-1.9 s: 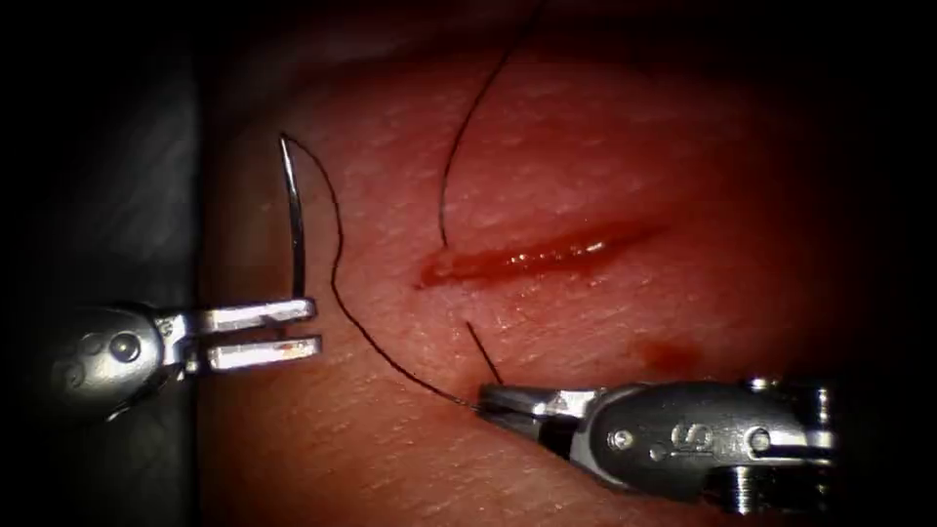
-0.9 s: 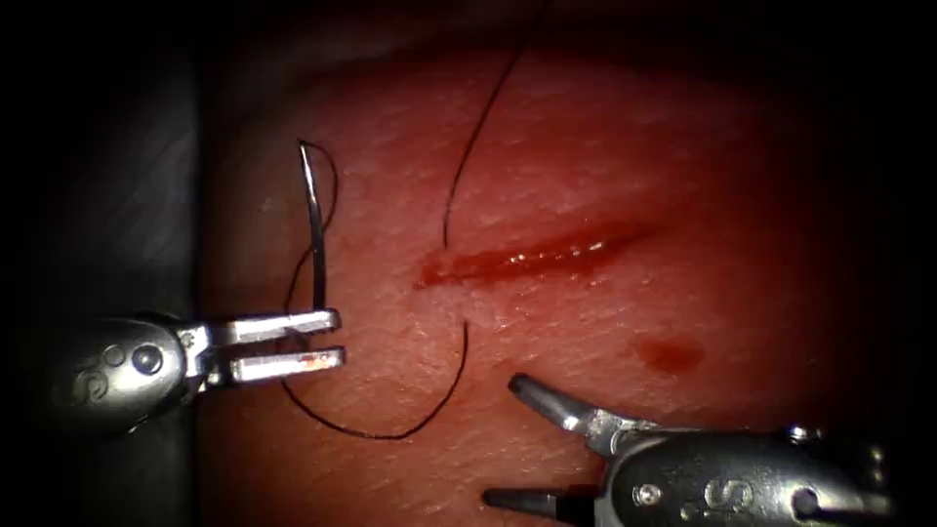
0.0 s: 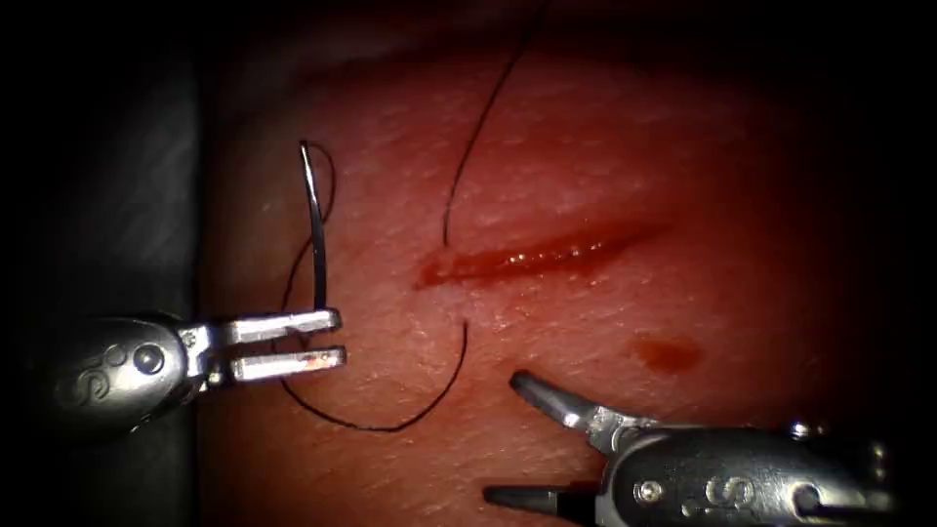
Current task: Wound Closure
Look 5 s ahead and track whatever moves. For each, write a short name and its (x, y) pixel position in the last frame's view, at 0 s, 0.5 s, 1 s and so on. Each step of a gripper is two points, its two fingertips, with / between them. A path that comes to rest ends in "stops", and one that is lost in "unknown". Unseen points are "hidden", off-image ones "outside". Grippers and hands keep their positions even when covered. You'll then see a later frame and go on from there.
curved suture needle: (316, 244) (332, 256) (317, 247) (306, 242) (304, 242) (298, 237) (290, 230) (283, 222) (277, 218) stops
black suture thread: (403, 263) (401, 263) (404, 260) (401, 258) (399, 258) (400, 265) (403, 277) (406, 288) (383, 271) (381, 245) (382, 262)
left gripper: (338, 318)/(343, 356) (354, 334)/(360, 369) (326, 325)/(329, 362) (311, 318)/(314, 357) (309, 319)/(311, 357) (302, 314)/(305, 351) (292, 305)/(296, 342) (283, 296)/(287, 332) (276, 288)/(281, 325) stops
right gripper: (514, 379)/(486, 495) (512, 379)/(485, 495) (512, 376)/(485, 492) (496, 355)/(476, 469) (467, 314)/(447, 413) (452, 345)/(436, 421) (447, 425)/(438, 470) (442, 505)/(441, 520) (461, 350)/(448, 433) (423, 353)/(422, 366) (447, 425)/(445, 441)

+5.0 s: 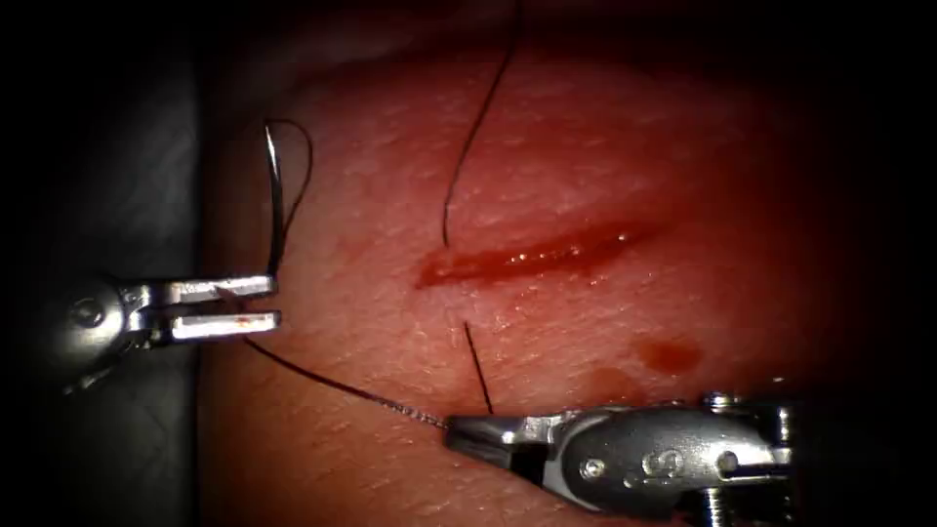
black suture thread: (382, 262) (373, 307) (337, 322) (339, 320) (342, 318) (344, 319) (336, 322) stops
right gripper: (447, 425)/(445, 441) (426, 525)/(425, 525) (457, 343)/(444, 444) (438, 405)/(429, 473) (419, 467)/(414, 503) (403, 525)/(401, 525) (439, 383)/(431, 487) (447, 304)/(437, 396) (442, 354)/(434, 443) (436, 404)/(430, 490) (432, 439)/(428, 517)

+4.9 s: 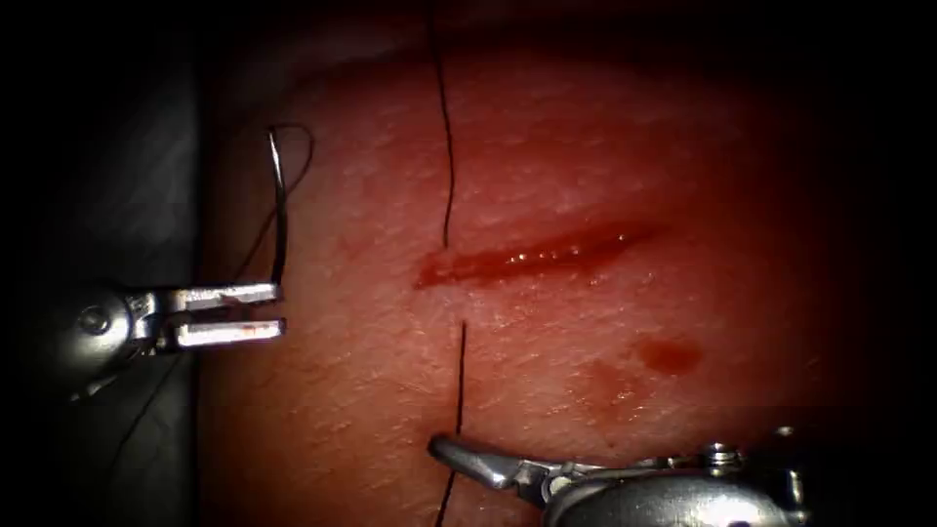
right gripper: (432, 444)/(427, 525) (432, 422)/(429, 476) (432, 400)/(430, 426) (407, 464)/(406, 480) (429, 380)/(420, 458) (434, 320)/(426, 384) (436, 343)/(435, 357) (403, 464)/(401, 480) (379, 514)/(378, 525) (403, 446)/(402, 459) (427, 377)/(427, 392)

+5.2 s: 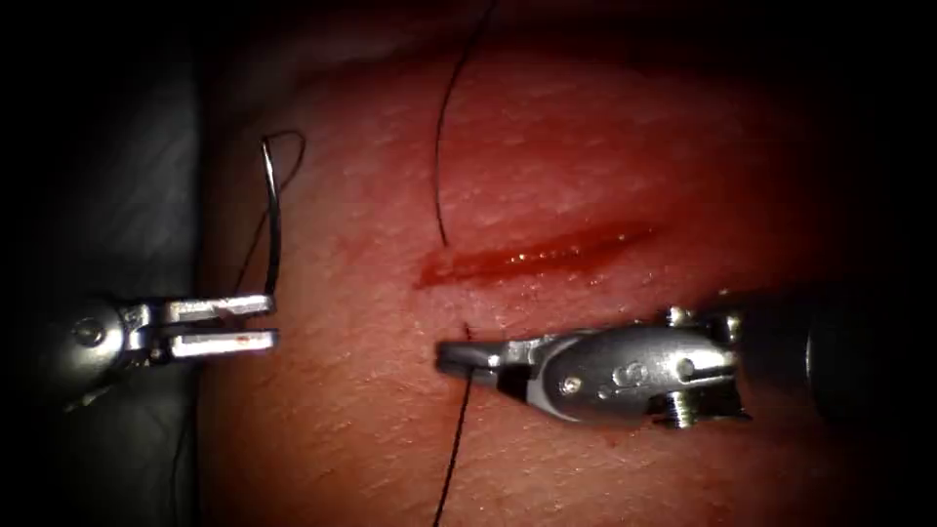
black suture thread: (344, 322) (344, 322) (346, 322) (346, 322) (340, 324) (332, 326) (338, 326) (334, 324) (324, 322) (324, 322) (335, 326)
right gripper: (436, 350)/(436, 365) (392, 515)/(391, 525) (432, 360)/(426, 463) (434, 337)/(433, 366) (417, 412)/(417, 427) (394, 511)/(394, 525) (417, 361)/(416, 412) (421, 390)/(420, 404) (408, 490)/(408, 496) (419, 421)/(422, 473) (430, 332)/(432, 376)

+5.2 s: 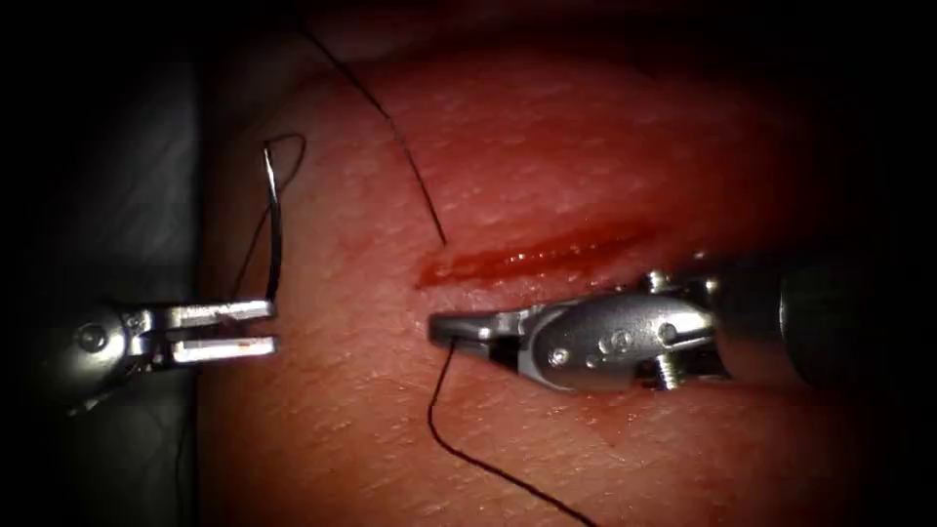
curved suture needle: (274, 237) (274, 237) (275, 239) (277, 239) (276, 239) (273, 240) (270, 239) (283, 202) (299, 157) (348, 142) (418, 147)
black suture thread: (341, 328) (326, 337) (324, 347) (324, 347) (324, 347) (324, 347) (328, 345) (332, 332) (334, 316) (340, 299) (349, 279)
left gripper: (274, 309)/(278, 344) (274, 309)/(277, 344) (274, 310)/(277, 346) (277, 310)/(281, 346) (277, 310)/(280, 346) (274, 312)/(277, 347) (271, 308)/(274, 345) (286, 267)/(289, 302) (304, 218)/(309, 251) (334, 160)/(349, 215) (370, 97)/(403, 191)
right gripper: (429, 321)/(429, 335) (410, 508)/(410, 523) (425, 454)/(430, 525) (488, 234)/(460, 335) (437, 174)/(399, 252) (396, 167)/(382, 195) (407, 148)/(397, 165) (444, 119)/(417, 155) (484, 90)/(437, 149) (532, 87)/(477, 157) (584, 102)/(530, 174)

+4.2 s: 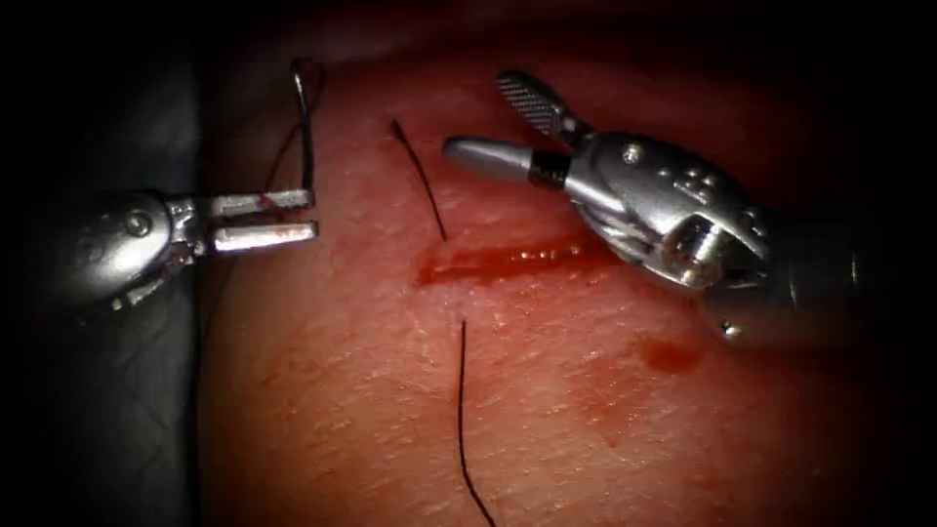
curved suture needle: (306, 139) (376, 144) (446, 150) (502, 154) stops
black suture thread: (335, 310) (344, 291) (352, 272) (359, 256) stops
left gripper: (312, 198)/(316, 230) (348, 135)/(371, 205) (385, 72)/(425, 181) (409, 51)/(454, 196) (385, 193)/(382, 372) (436, 317)/(425, 466) (491, 412)/(476, 521) (540, 454)/(529, 525) (558, 462)/(550, 511) (556, 454)/(549, 488) (554, 445)/(548, 466)
right gripper: (501, 78)/(445, 146) (553, 93)/(498, 164) (604, 108)/(551, 181) (649, 118)/(596, 194) (668, 108)/(612, 190) (671, 129)/(614, 217) (664, 145)/(608, 237) (657, 153)/(601, 245) (628, 172)/(582, 267) (583, 201)/(554, 300) (539, 230)/(525, 333)

